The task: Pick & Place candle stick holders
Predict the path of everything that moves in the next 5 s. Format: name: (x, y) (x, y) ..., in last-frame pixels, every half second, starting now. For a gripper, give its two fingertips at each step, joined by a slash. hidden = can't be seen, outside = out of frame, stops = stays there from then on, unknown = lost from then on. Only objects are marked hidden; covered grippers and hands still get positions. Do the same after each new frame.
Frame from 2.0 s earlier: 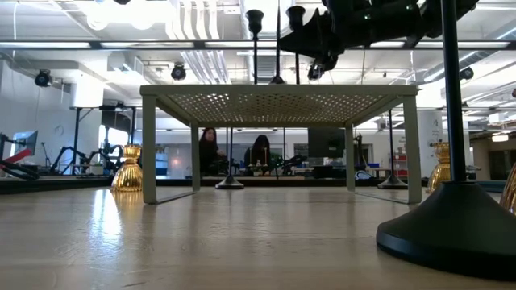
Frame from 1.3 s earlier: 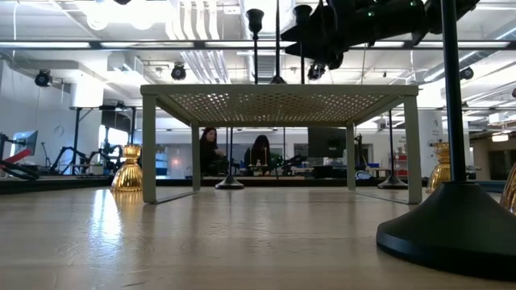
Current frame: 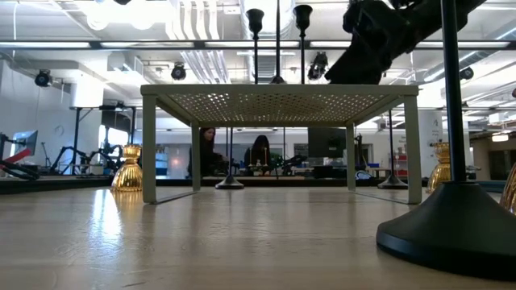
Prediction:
robot's left gripper: outside outside outside outside outside (156, 9)/outside (136, 37)/(143, 27) (127, 59)/(138, 50) (127, 66)/(139, 58) stops
robot's right gripper: (326, 77)/(326, 88) (328, 88)/(328, 89) (325, 105)/(325, 105) (328, 99)/(328, 99) (365, 72)/(365, 73) (392, 82)/(392, 82) (397, 87)/(397, 87) (402, 95)/(402, 95) (403, 100)/(403, 100) (441, 130)/(441, 130) (451, 147)/(451, 147)

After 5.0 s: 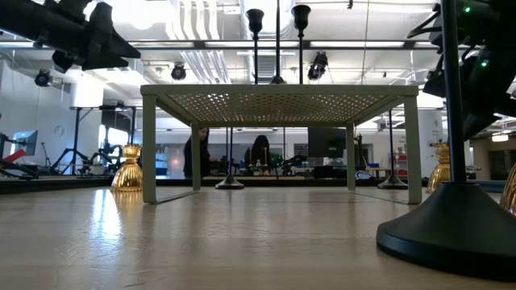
gold ribbed candle holder: (443, 168) (443, 168) (443, 168) (443, 168) (443, 168) (443, 168) (433, 168) (420, 168) (409, 168) (384, 169) (326, 168)
robot's right gripper: (451, 147)/(451, 147) (461, 149)/(461, 149) (480, 152)/(480, 152) (457, 138)/(460, 139) (446, 143)/(462, 144) (440, 166)/(466, 160) (422, 171)/(447, 170) (407, 168)/(425, 168) (400, 167)/(418, 166) (407, 160)/(408, 159) (407, 159)/(407, 159)

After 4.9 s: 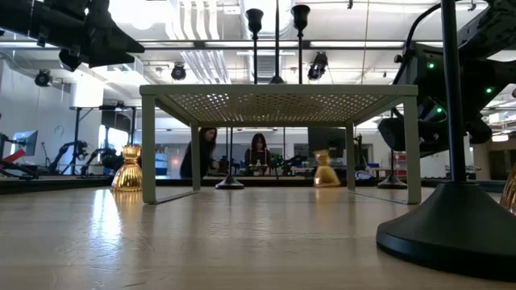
black candlestick holder: (392, 140) (392, 140) (392, 140) (392, 140) (392, 140) (392, 140) (392, 140) (392, 140) (392, 140) (392, 140) (407, 113)
robot's right gripper: (407, 159)/(407, 159) (408, 163)/(408, 163) (392, 137)/(392, 137) (376, 128)/(376, 128) (361, 130)/(362, 130) (347, 133)/(347, 133) (383, 123)/(383, 123) (394, 102)/(399, 104) (385, 112)/(397, 113) (373, 124)/(384, 126) (382, 112)/(382, 112)

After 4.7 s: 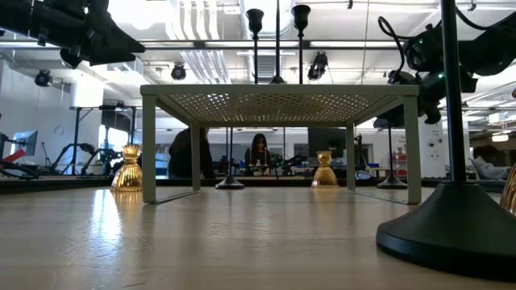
black candlestick holder: (392, 140) (416, 95) (438, 53) (446, 21) (424, 3) hidden hidden hidden hidden hidden hidden
robot's left gripper: (135, 57)/(144, 50) (136, 55)/(144, 48) (144, 3)/outside outside outside outside outside outside outside outside outside
robot's right gripper: (374, 125)/(380, 126) (396, 91)/(396, 91) (419, 33)/(419, 33) outside outside outside outside outside outside outside outside

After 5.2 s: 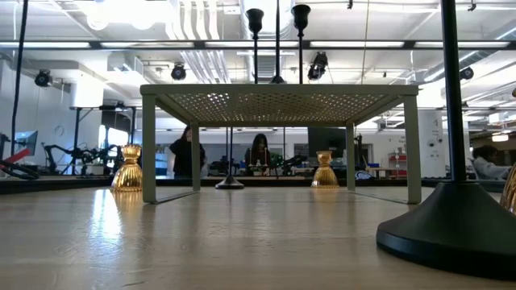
black candlestick holder: hidden hidden hidden hidden hidden (139, 4) (104, 40) (100, 77) (65, 85) (23, 85) (11, 100)
robot's left gripper: outside outside outside outside outside outside outside (107, 43)/(107, 42) (100, 74)/(100, 73) (39, 42)/(38, 40) (8, 57)/(6, 56)
robot's right gripper: outside outside outside outside outside outside outside outside (375, 11)/(377, 15) stops

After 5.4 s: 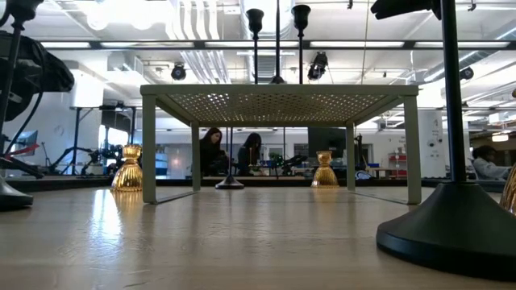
robot's left gripper: (11, 63)/outside (10, 58)/outside outside (33, 110)/(11, 94) (54, 74)/(36, 53) outside outside outside outside outside (138, 17)/(133, 11)
robot's right gripper: (373, 12)/(376, 17) (371, 10)/(375, 16) (371, 10)/(376, 16) (371, 10)/(375, 15) (371, 10)/(375, 16) (372, 15)/(376, 20) (362, 22)/(367, 26) (358, 38)/(363, 40) (356, 41)/(362, 43) (359, 43)/(364, 44) (360, 46)/(366, 47)

